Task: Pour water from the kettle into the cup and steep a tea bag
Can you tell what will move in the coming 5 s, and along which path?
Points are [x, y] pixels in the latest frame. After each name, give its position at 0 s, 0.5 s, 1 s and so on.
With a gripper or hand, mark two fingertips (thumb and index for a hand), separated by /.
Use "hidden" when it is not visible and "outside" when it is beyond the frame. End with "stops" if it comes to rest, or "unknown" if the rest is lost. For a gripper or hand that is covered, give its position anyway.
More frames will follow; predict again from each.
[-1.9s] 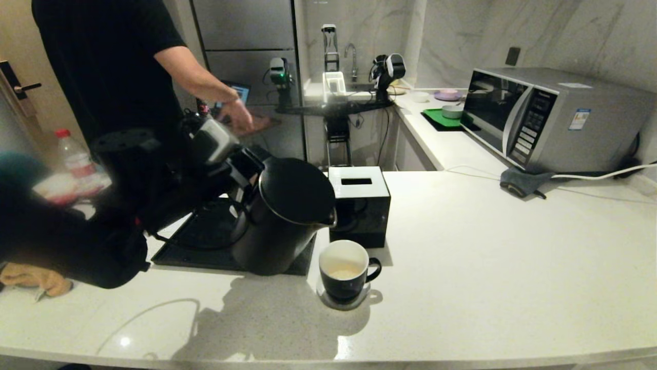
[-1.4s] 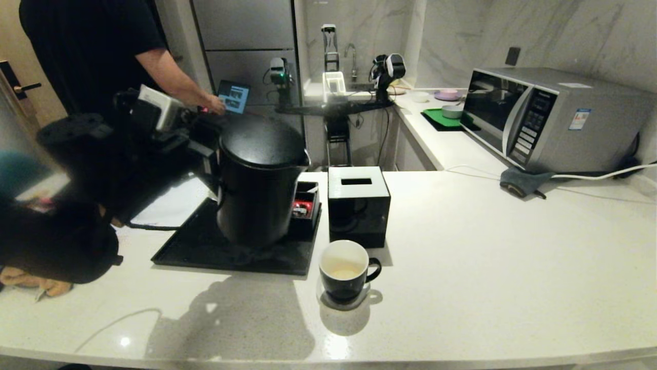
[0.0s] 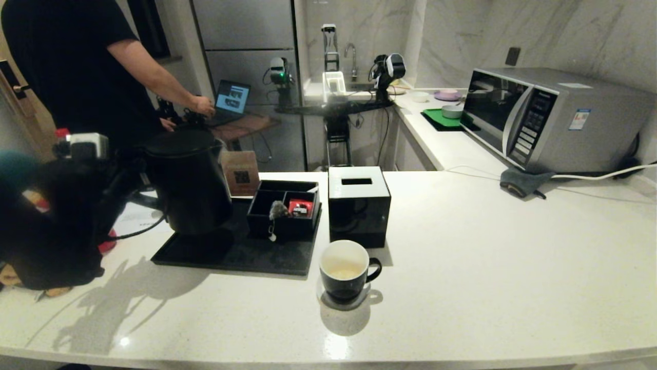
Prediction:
black electric kettle: [184, 184] [194, 196] [200, 202] stops
human hand on the right: [210, 106]/[215, 112] [210, 106]/[215, 113] [209, 104]/[212, 110] [208, 102]/[210, 110] [208, 104]/[211, 111] [203, 128]/[204, 136] [192, 155]/[188, 164] [193, 154]/[190, 162] [178, 161]/[173, 170] [167, 167]/[161, 176] [179, 164]/[173, 173]
robot's left gripper: [126, 150]/[139, 148] [141, 168]/[153, 166] [149, 171]/[160, 170] [153, 175]/[165, 173] [154, 176]/[165, 174] [151, 176]/[166, 174] [141, 177]/[175, 173] [137, 185]/[178, 180] [130, 194]/[175, 188] [122, 216]/[172, 209] [113, 223]/[166, 216]

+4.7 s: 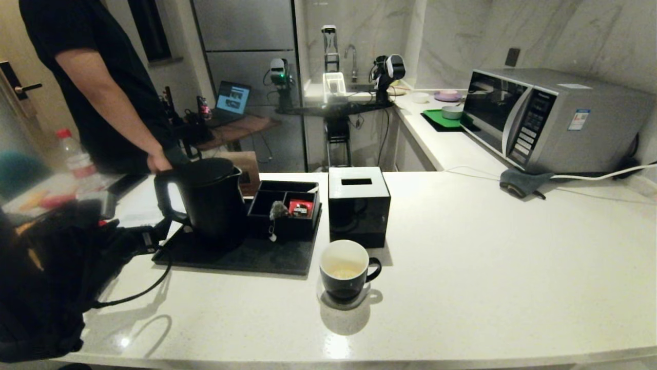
human hand on the right: [169, 166]/[163, 176] [187, 161]/[181, 170] [204, 155]/[199, 165] [214, 152]/[210, 161] [196, 157]/[191, 166] [177, 162]/[172, 171] [160, 166]/[155, 175] [141, 169]/[136, 178] [114, 168]/[109, 177] outside outside
human hand on the left: outside outside outside outside outside outside [140, 78]/[143, 85] [146, 96]/[150, 102] [158, 109]/[163, 114] [156, 111]/[161, 116] outside
robot's left gripper: [118, 219]/[169, 212] [113, 225]/[159, 219] [128, 225]/[129, 225] [139, 224]/[141, 224] [163, 238]/[165, 238] [203, 243]/[204, 244] [252, 242]/[253, 243] [270, 208]/[271, 209] [265, 194]/[266, 194] [271, 187]/[272, 188] [280, 183]/[281, 183]

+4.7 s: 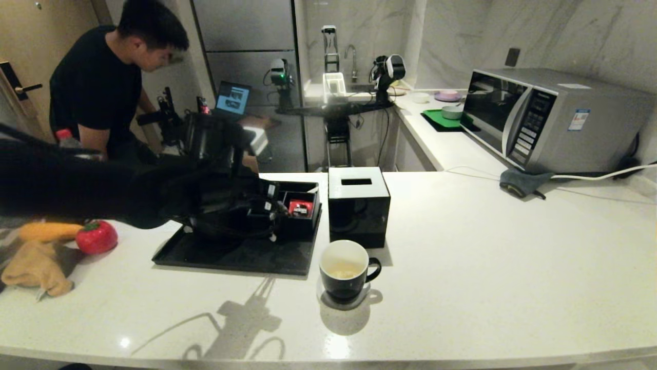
human hand on the right: outside outside outside outside [186, 110]/[193, 113] [186, 122]/[194, 124] stops
human hand on the left: [155, 112]/[160, 117] outside outside [147, 113]/[154, 117] [157, 111]/[164, 114] [182, 111]/[190, 113] stops
robot's left gripper: [273, 185]/[274, 185] [281, 182]/[282, 182] [275, 189]/[279, 190] [263, 184]/[289, 190] [262, 183]/[295, 191] [265, 189]/[299, 198] [267, 192]/[302, 201] [269, 190]/[304, 200] [269, 192]/[304, 202] [269, 193]/[303, 203] [279, 195]/[293, 200]

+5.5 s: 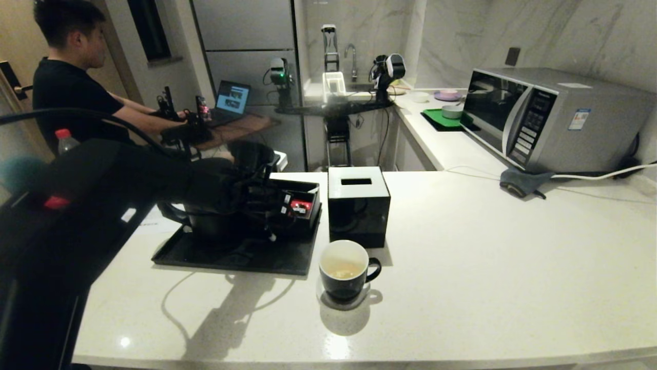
human hand on the right: [187, 124]/[195, 126] [187, 124]/[195, 126] [187, 124]/[195, 126] [186, 116]/[194, 118] [184, 105]/[192, 107] [187, 123]/[195, 125] stops
human hand on the left: [182, 112]/[189, 114] [182, 112]/[189, 114] [182, 112]/[189, 114] [174, 112]/[182, 114] [162, 112]/[169, 115] [181, 114]/[187, 116] stops
robot's left gripper: [284, 194]/[285, 195] [283, 188]/[284, 189] [281, 191]/[282, 192] [283, 191]/[285, 191] [286, 191]/[288, 191] [287, 197]/[288, 198] [285, 203]/[287, 204] [285, 203]/[286, 204] [280, 210]/[287, 212] [272, 205]/[296, 212] [267, 201]/[299, 209]

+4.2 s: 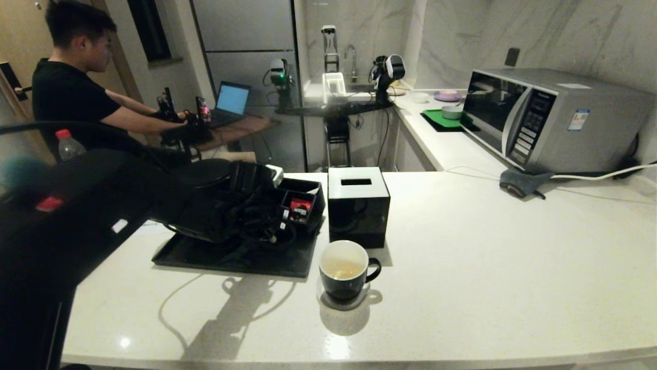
human hand on the right: [187, 124]/[195, 126] [187, 124]/[195, 126] [187, 124]/[195, 126] [187, 123]/[195, 125] [187, 123]/[195, 125] [187, 123]/[195, 125] [202, 120]/[211, 122] [218, 118]/[227, 119] [219, 117]/[228, 120] [222, 114]/[230, 117] [200, 116]/[209, 118]
robot's left gripper: [276, 207]/[292, 211] [270, 204]/[298, 211] [266, 197]/[300, 205] [259, 194]/[296, 203] [263, 201]/[286, 208] [270, 219]/[271, 219] [271, 220]/[272, 220] [263, 224]/[281, 229] [257, 229]/[288, 237] [261, 225]/[296, 235] [263, 227]/[299, 237]

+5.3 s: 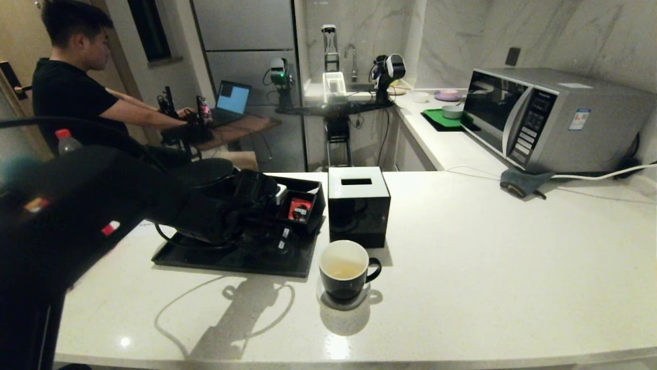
tea bag with string and tag: [277, 243] [277, 243] [278, 243] [279, 242] [277, 241] [275, 239] [266, 215] [257, 191] [244, 170] [224, 158] [217, 153]
human hand on the right: [188, 122]/[196, 124] [188, 123]/[196, 125] [176, 115]/[183, 117] [163, 106]/[169, 108] [143, 107]/[149, 110] [123, 109]/[129, 113] [116, 96]/[122, 97] [110, 81]/[117, 80] [106, 71]/[113, 67] outside outside
human hand on the left: [185, 110]/[193, 112] [199, 109]/[208, 111] [178, 106]/[185, 107] [153, 104]/[159, 103] [127, 100]/[126, 101] [100, 97]/[94, 99] outside outside outside outside outside
robot's left gripper: [264, 227]/[300, 237] [263, 227]/[299, 237] [262, 229]/[298, 239] [272, 232]/[288, 236] [277, 234]/[278, 235] [273, 230]/[275, 231] [268, 207]/[269, 207] [260, 176]/[261, 177] [246, 166]/[248, 167] [226, 154]/[228, 154] [221, 149]/[223, 150]

